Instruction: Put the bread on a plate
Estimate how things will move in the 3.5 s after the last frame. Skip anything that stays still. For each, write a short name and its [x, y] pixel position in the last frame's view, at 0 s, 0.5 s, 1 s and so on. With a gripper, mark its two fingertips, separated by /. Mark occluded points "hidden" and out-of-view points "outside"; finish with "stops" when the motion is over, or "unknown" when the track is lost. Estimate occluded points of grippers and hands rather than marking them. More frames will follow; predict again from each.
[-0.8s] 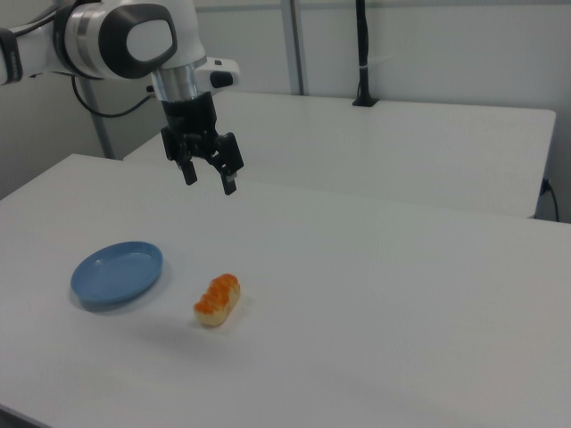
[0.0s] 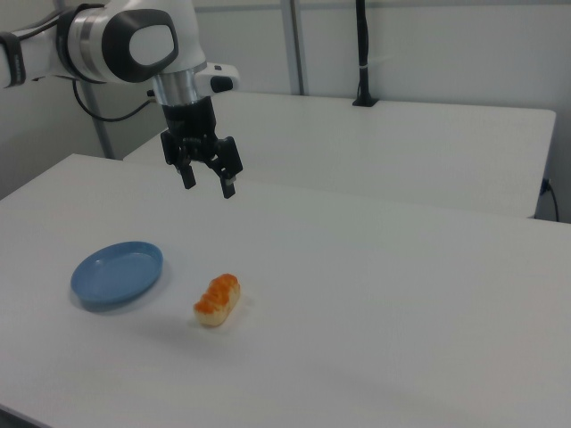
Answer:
orange-topped bread roll: [217, 300] [217, 300] [217, 300] [213, 295] [193, 270] [172, 245] [149, 248] [124, 261]
gripper: [231, 196]/[195, 189] [234, 228]/[196, 221] [233, 274]/[196, 269] [238, 301]/[207, 298] [228, 291]/[213, 289] [192, 240]/[178, 237] [129, 243]/[115, 241] [132, 253]/[107, 249]

